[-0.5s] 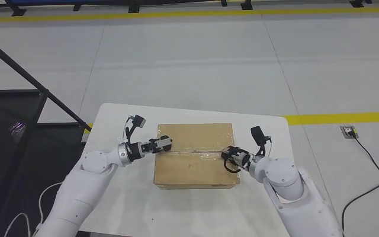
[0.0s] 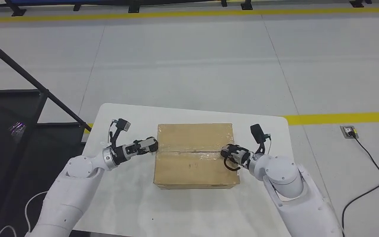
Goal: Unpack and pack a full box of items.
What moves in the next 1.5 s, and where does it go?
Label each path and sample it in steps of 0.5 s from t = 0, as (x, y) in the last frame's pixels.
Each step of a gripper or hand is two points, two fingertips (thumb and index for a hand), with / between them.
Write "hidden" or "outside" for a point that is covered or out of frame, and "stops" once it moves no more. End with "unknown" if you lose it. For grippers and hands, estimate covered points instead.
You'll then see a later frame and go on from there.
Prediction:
robot's left gripper: (156, 142)/(153, 140) (157, 149)/(154, 148) (157, 150)/(153, 146) (152, 146)/(147, 140)
robot's right gripper: (222, 147)/(222, 147) (221, 147)/(221, 147) (220, 148)/(220, 148) (230, 147)/(231, 147)

